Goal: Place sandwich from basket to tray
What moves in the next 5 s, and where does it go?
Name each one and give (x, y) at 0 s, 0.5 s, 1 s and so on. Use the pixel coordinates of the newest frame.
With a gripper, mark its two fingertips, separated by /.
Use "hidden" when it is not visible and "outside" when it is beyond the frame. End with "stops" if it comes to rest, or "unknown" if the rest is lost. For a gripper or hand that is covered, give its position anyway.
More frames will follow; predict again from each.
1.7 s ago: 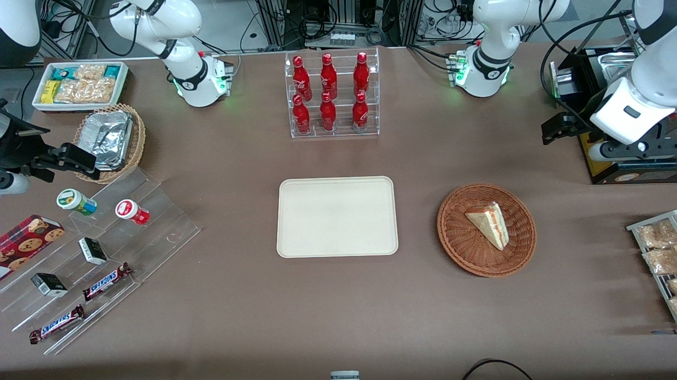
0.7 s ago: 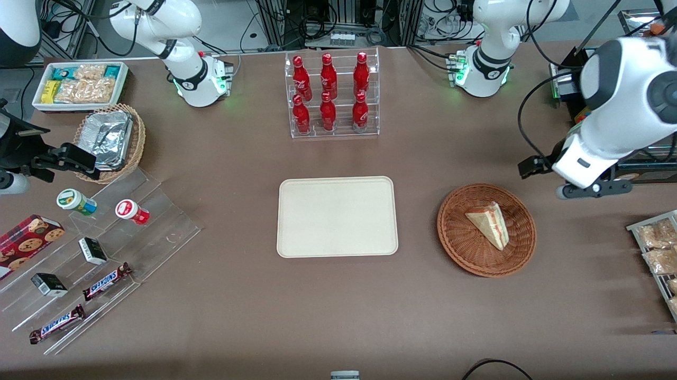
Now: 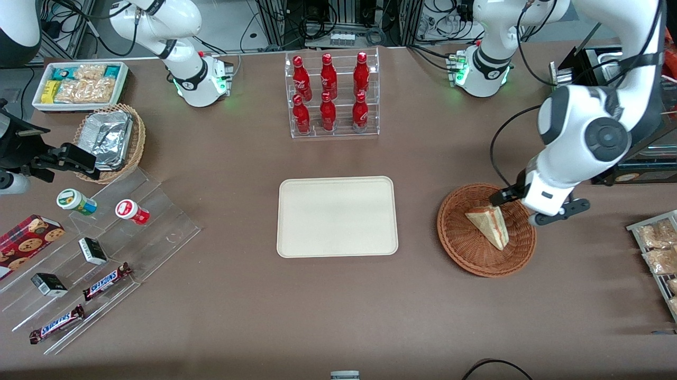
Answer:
triangular sandwich: (490, 224) (490, 224) (490, 224) (490, 224) (490, 224) (491, 225) (495, 223) (485, 217) (468, 209) (451, 202) (409, 207)
gripper: (497, 203)/(527, 192) (485, 215)/(512, 204) (484, 219)/(508, 205) (481, 223)/(504, 208) (482, 222)/(499, 209) (489, 218)/(494, 214) (493, 217)/(496, 214) (505, 200)/(509, 198) (490, 189)/(495, 188) (457, 183)/(463, 184) (411, 188)/(416, 189)

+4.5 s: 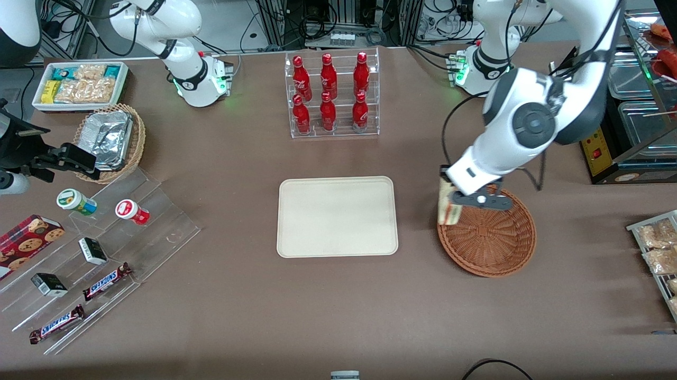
triangular sandwich: (450, 202) (407, 208) (380, 218) (366, 226) (363, 227) (361, 228) stops
gripper: (453, 183)/(458, 184) (407, 189)/(412, 190) (380, 203)/(384, 203) (366, 213)/(371, 213) (361, 215)/(365, 215) (360, 216)/(364, 216) (361, 216)/(366, 216) (359, 212)/(363, 212) (352, 212)/(373, 213) (348, 213)/(377, 215) (353, 207)/(383, 206)

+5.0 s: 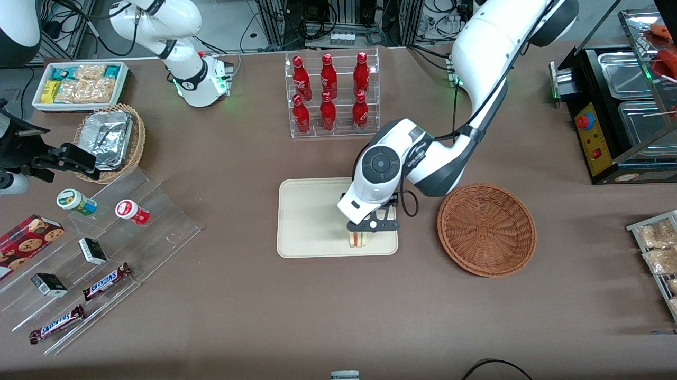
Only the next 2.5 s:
gripper: (353, 207)/(383, 206) (364, 206)/(397, 201) (384, 212)/(420, 213) (449, 221)/(488, 217) (497, 218)/(536, 209) (541, 201)/(584, 196)

